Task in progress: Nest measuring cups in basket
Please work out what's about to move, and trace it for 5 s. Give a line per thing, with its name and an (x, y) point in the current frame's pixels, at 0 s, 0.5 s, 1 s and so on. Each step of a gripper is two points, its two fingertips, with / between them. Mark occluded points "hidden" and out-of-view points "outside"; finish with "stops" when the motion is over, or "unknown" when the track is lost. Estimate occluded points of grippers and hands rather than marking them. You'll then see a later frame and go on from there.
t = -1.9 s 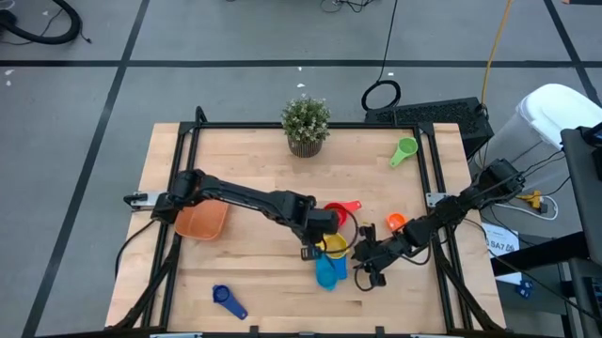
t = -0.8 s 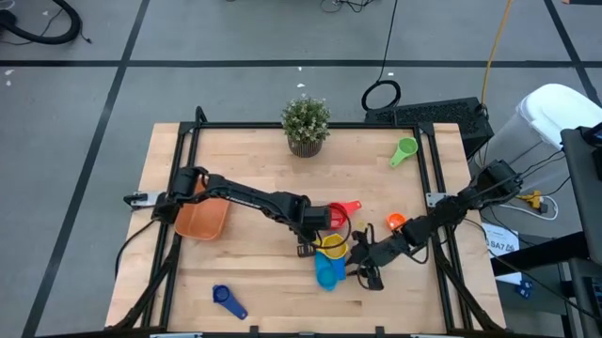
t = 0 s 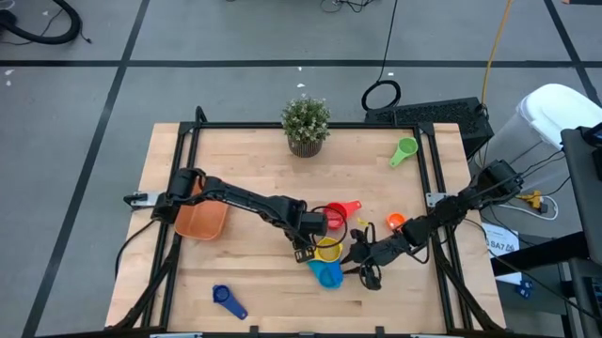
yellow measuring cup: (325, 250) (324, 249) (324, 249) (323, 249) (319, 250) (318, 249) (317, 248) (316, 246) (314, 243) (313, 241) (311, 239)
medium blue measuring cup: (332, 260) (331, 260) (331, 260) (330, 260) (328, 260) (325, 259) (322, 258) (319, 257) (316, 255) (313, 253) (312, 250)
turquoise measuring cup: (325, 273) (325, 273) (325, 273) (325, 273) (325, 274) (321, 276) (316, 278) (312, 280) stops
robot's left gripper: (304, 238)/(305, 243) (302, 240)/(304, 245) (300, 237)/(301, 243) (303, 234)/(304, 240) (292, 235)/(292, 240) (295, 237)/(296, 242) (302, 237)/(303, 243) (304, 239)/(305, 244) (302, 222)/(304, 227) (295, 206)/(297, 211) (298, 213)/(300, 218)
robot's right gripper: (343, 273)/(341, 265) (350, 273)/(347, 266) (353, 267)/(353, 267) (349, 269)/(349, 269) (352, 271)/(352, 271) (341, 276)/(341, 276) (335, 272)/(335, 272) (327, 268)/(327, 268) (328, 269)/(328, 269) (323, 270)/(323, 270) (318, 267)/(318, 267)

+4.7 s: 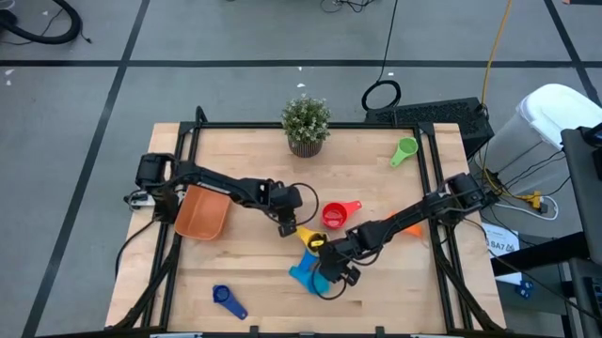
robot's left gripper: (294, 211)/(295, 216) (297, 225)/(298, 230) (295, 241)/(296, 246) (298, 242)/(299, 247) (293, 230)/(294, 235) (302, 248)/(301, 254) (311, 254)/(309, 261) (316, 264)/(312, 276) (313, 267)/(309, 279) (316, 269)/(313, 281) (321, 271)/(318, 283)
robot's right gripper: (320, 269)/(320, 269) (318, 266)/(318, 266) (312, 258)/(312, 258) (310, 254)/(310, 254) (311, 251)/(311, 251) (344, 223)/(344, 223) (372, 232)/(374, 228) (381, 244)/(382, 240) (375, 236)/(375, 230) (377, 231)/(378, 225) (378, 230)/(379, 224)

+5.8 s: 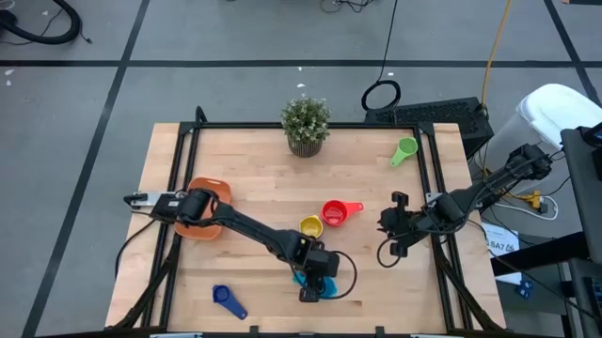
yellow measuring cup: (308, 234) (309, 230) (309, 230) (309, 229) (309, 223) (309, 220) stops
turquoise measuring cup: (316, 284) (312, 282) (308, 280) (297, 267) (292, 253) (287, 237) (284, 233) (281, 236) (281, 240) stops
robot's left gripper: (322, 277)/(321, 288) (321, 275)/(321, 279) (317, 277)/(317, 277) (304, 259)/(304, 260) (298, 245)/(298, 245) (293, 227)/(293, 228) (291, 224)/(291, 225) (288, 231)/(288, 231) (289, 231)/(289, 239) (290, 231)/(291, 243) (308, 224)/(309, 234)
robot's right gripper: (378, 229)/(379, 223) (378, 229)/(379, 223) (378, 229)/(379, 223) (378, 229)/(378, 223) (377, 230)/(377, 224) (378, 232)/(378, 227) (380, 237)/(380, 231) (382, 207)/(384, 202) (398, 172)/(402, 167) (390, 149)/(399, 142) (397, 143)/(406, 138)

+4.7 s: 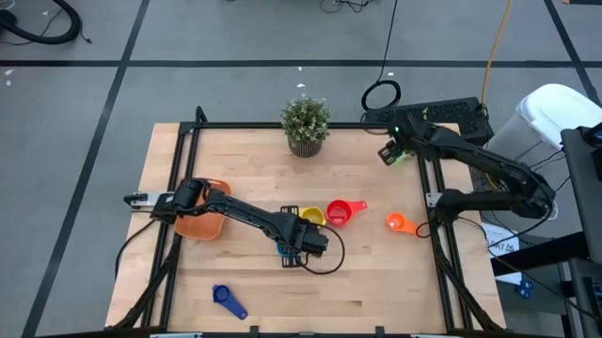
green measuring cup: (404, 151) (404, 151) (404, 151) (391, 148) (374, 144) (377, 144) (379, 143) (369, 154) (364, 176) (362, 199) (362, 222)
robot's left gripper: (292, 231)/(293, 241) (314, 219)/(315, 230) (312, 221)/(313, 232) (305, 224)/(308, 235) (305, 226)/(307, 237) (306, 224)/(308, 235) (307, 218)/(309, 229) (307, 217)/(310, 227) (307, 217)/(310, 227) (307, 217)/(310, 227) (303, 206)/(306, 216)
robot's right gripper: (391, 142)/(400, 136) (396, 142)/(405, 137) (392, 147)/(400, 144) (381, 150)/(388, 147) (356, 145)/(362, 142) (356, 148)/(362, 144) (362, 140)/(368, 136) (355, 161)/(360, 157) (349, 188)/(352, 183) (354, 185)/(354, 185) (345, 201)/(345, 201)

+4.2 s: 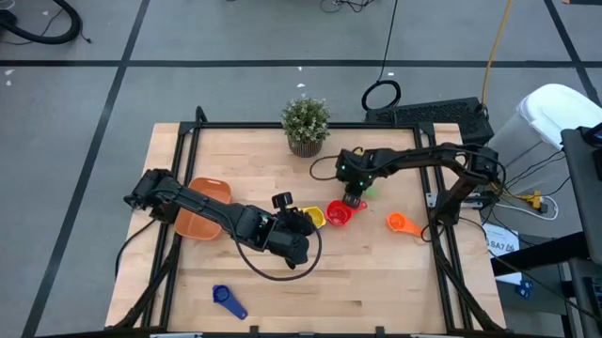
green measuring cup: (362, 185) (362, 208) (362, 231) (362, 254) (364, 252) (363, 248) (360, 242) (356, 235) (356, 227) (347, 226) (332, 215)
robot's left gripper: (307, 217)/(310, 227) (307, 216)/(310, 227) (307, 200)/(309, 211) (341, 211)/(340, 223) (356, 232)/(350, 243) (365, 238)/(358, 247) (368, 235)/(363, 242) (368, 240)/(368, 240) (366, 242)/(366, 242) (356, 240)/(356, 240) (318, 177)/(318, 177)
robot's right gripper: (348, 192)/(349, 189) (351, 186)/(351, 186) (348, 229)/(348, 229) (363, 269)/(363, 269) (362, 270)/(362, 270) (359, 257)/(359, 257) (359, 256)/(359, 256) (363, 259)/(358, 249) (352, 244)/(347, 223) (368, 235)/(362, 214) (370, 217)/(369, 198)

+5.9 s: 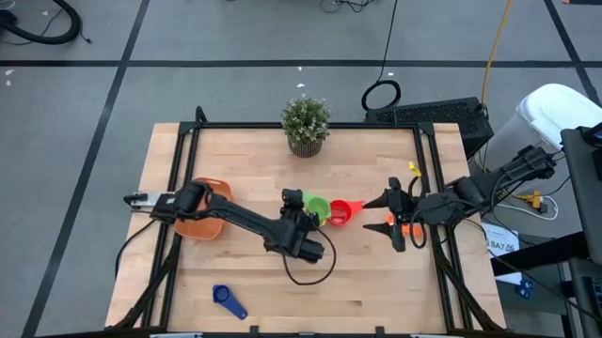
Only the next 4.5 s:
robot's left gripper: (300, 190)/(300, 190) (296, 189)/(296, 189) (292, 194)/(292, 194) (291, 193)/(291, 194) (290, 191)/(289, 196) (287, 192)/(287, 198) (284, 182)/(285, 188) (283, 196)/(284, 203) (287, 232)/(286, 239) (289, 251)/(287, 258)

